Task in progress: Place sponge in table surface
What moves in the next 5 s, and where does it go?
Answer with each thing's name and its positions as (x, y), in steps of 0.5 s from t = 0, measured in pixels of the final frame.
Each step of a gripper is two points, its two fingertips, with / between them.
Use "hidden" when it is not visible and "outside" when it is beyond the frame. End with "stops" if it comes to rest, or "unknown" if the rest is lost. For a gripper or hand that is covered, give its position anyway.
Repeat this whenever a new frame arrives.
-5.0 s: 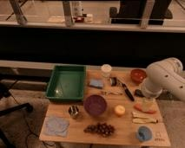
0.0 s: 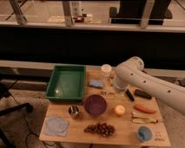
robot's right gripper: (116, 101)/(112, 82) (112, 99)/(109, 80) (111, 97)/(107, 79) (110, 96)/(106, 79) (109, 95)/(106, 78) (110, 94)/(106, 78) (110, 94)/(107, 77) (110, 93)/(107, 77) (109, 92)/(107, 77) (109, 91)/(107, 76) (109, 91)/(107, 75)

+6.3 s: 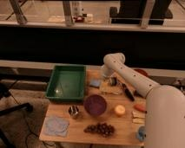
robot's right gripper: (100, 90)/(97, 75) (97, 89)/(95, 75) (95, 89)/(93, 75) (93, 89)/(92, 75) (93, 89)/(92, 75) (95, 86)/(94, 74) (98, 86)/(97, 73) (100, 86)/(99, 71) (98, 87)/(97, 72) (97, 88)/(96, 74) (96, 88)/(94, 74)

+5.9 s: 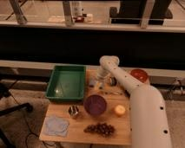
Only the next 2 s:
robot's right gripper: (94, 90)/(93, 76) (95, 89)/(93, 78) (94, 86)/(94, 80) (95, 84)/(94, 81) (94, 83)/(94, 80)

